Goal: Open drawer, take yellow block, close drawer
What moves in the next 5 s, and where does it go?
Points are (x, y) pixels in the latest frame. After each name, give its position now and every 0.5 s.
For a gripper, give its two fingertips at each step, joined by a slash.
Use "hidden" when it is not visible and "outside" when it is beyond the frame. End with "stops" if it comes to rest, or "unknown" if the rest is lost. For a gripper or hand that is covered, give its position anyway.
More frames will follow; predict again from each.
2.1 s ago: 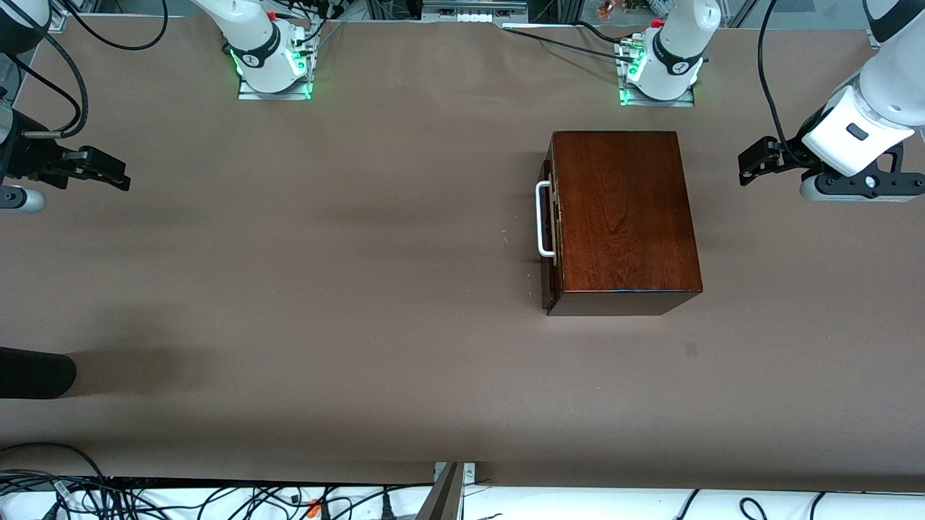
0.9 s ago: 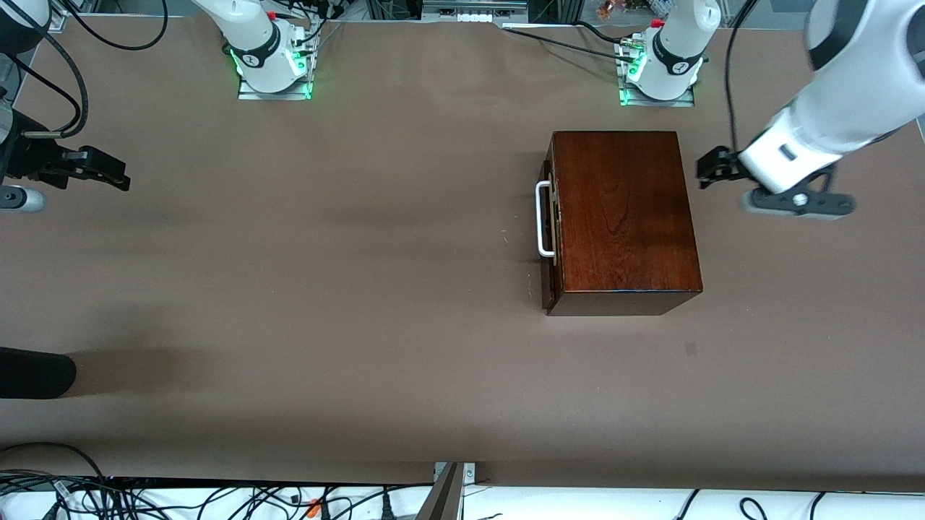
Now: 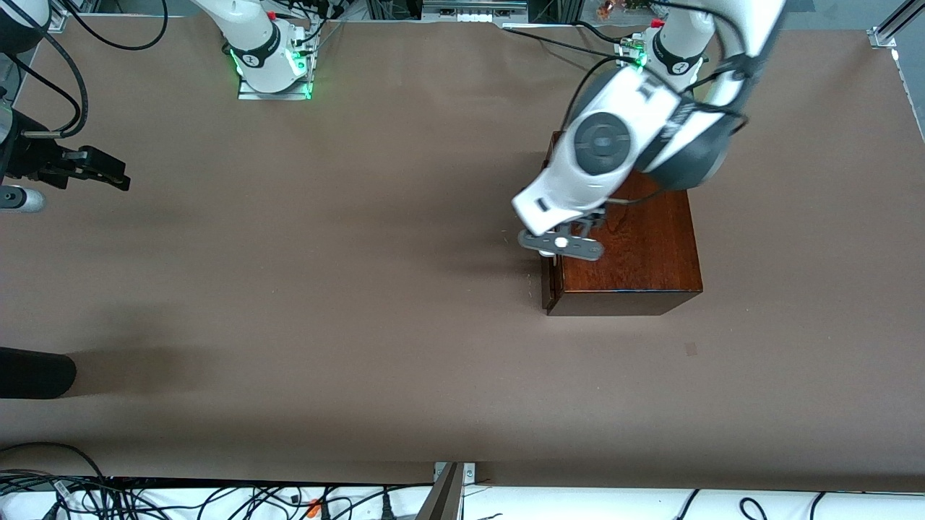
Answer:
wooden drawer with white handle: (614, 220) (614, 220) (614, 220) (614, 220) (614, 220) (613, 220) (605, 220) (591, 220) (581, 220) (574, 220) (572, 220)
robot's left gripper: (531, 214)/(576, 223) (504, 220)/(547, 228) (506, 223)/(548, 227) (504, 220)/(544, 222) (505, 222)/(544, 223) (503, 225)/(542, 225) (493, 227)/(532, 225) (473, 227)/(513, 224) (467, 226)/(507, 224) (456, 226)/(496, 225) (456, 226)/(496, 225)

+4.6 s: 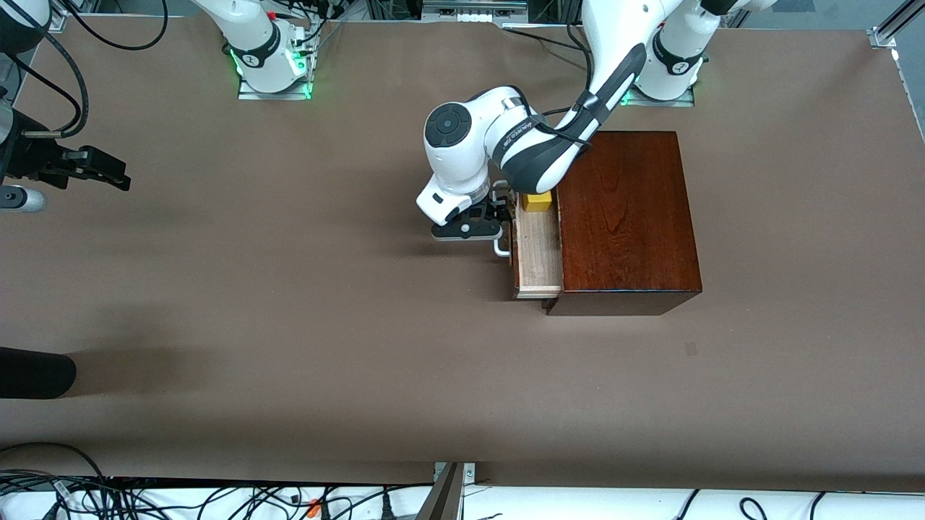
robot's left gripper: (456, 226)/(496, 225) (455, 226)/(496, 225) (455, 226)/(495, 225) (453, 227)/(493, 225) (446, 224)/(486, 223) (446, 223)/(486, 223) (447, 222)/(486, 222) (455, 220)/(495, 221) (461, 215)/(505, 215) (532, 212)/(585, 214) (634, 214)/(692, 223)
robot's right gripper: (69, 184)/(126, 185) (69, 184)/(126, 185) (69, 184)/(126, 185) (69, 184)/(126, 185) (69, 184)/(126, 185) (69, 184)/(126, 185) (68, 183)/(125, 185) (68, 183)/(125, 185) (67, 183)/(124, 185) (100, 177)/(154, 186) (196, 154)/(244, 178)

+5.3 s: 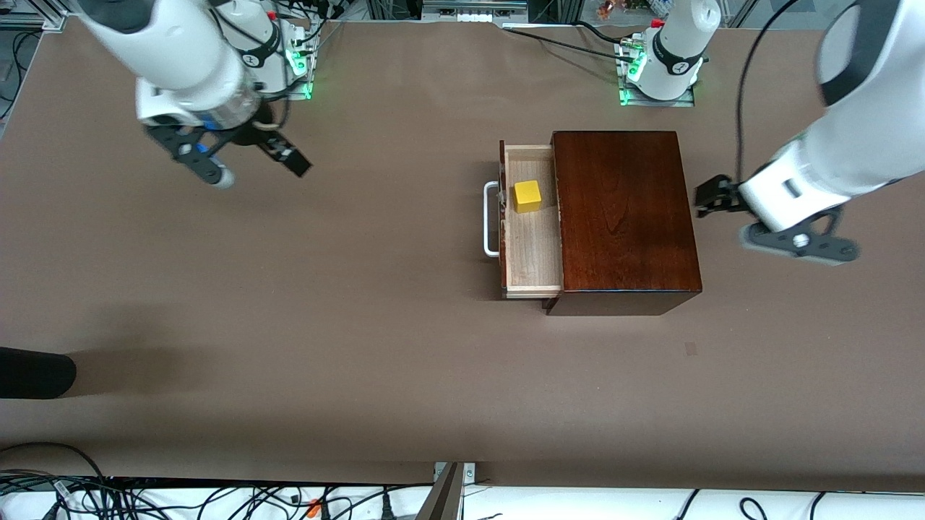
yellow block: (528, 196) (528, 196) (528, 196) (528, 196) (528, 196) (526, 196) (514, 194) (456, 186) (330, 196) (238, 203) (231, 229)
robot's left gripper: (700, 212)/(758, 223) (735, 186)/(793, 194) (741, 185)/(799, 191) (736, 177)/(795, 184) (742, 170)/(800, 176) (751, 173)/(811, 178) (748, 176)/(808, 181) (745, 177)/(805, 183) (661, 188)/(703, 220) (565, 193)/(574, 240) (472, 189)/(467, 230)
robot's right gripper: (261, 139)/(301, 172) (381, 139)/(401, 180) (488, 139)/(495, 180) (520, 163)/(523, 202) (523, 175)/(526, 213) (523, 180)/(527, 213) (523, 183)/(525, 205) (457, 168)/(466, 194) (304, 188)/(323, 208) (214, 203)/(238, 211) (221, 233)/(244, 234)

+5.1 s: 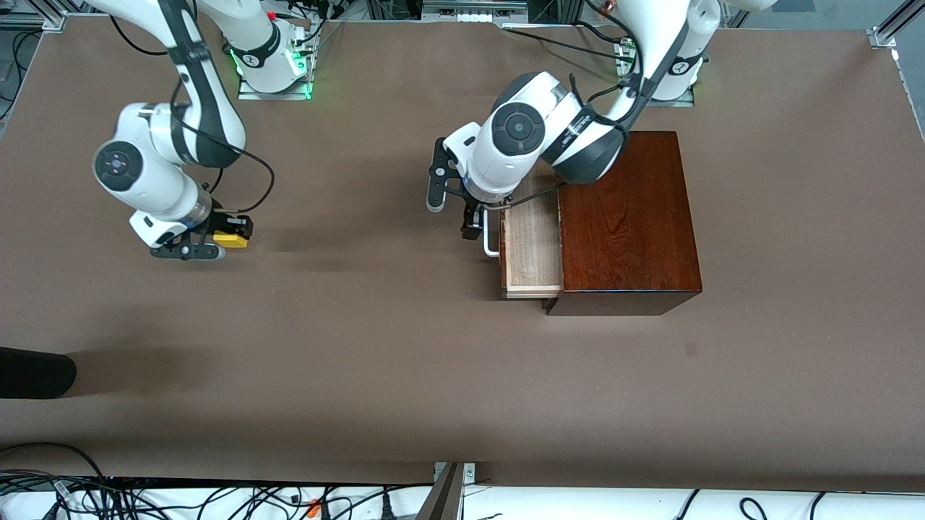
wooden drawer with white handle: (561, 220) (561, 220) (563, 220) (575, 220) (590, 220) (602, 220) (610, 220) stops
yellow block: (230, 233) (240, 237) (251, 234) (262, 235) stops
robot's left gripper: (471, 190)/(466, 230) (483, 206)/(476, 244) (487, 210)/(480, 248) (498, 209)/(492, 248) (514, 208)/(509, 248) (529, 206)/(526, 247) (545, 213)/(544, 254) (539, 206)/(540, 248) (542, 178)/(552, 223) (631, 175)/(665, 215) (696, 166)/(747, 200)
robot's right gripper: (222, 236)/(245, 237) (230, 239)/(252, 240) (246, 235)/(267, 236) (248, 234)/(277, 234) (239, 236)/(276, 236) (188, 223)/(229, 224) (133, 199)/(182, 202) (85, 175)/(140, 179) (75, 177)/(130, 182) stops

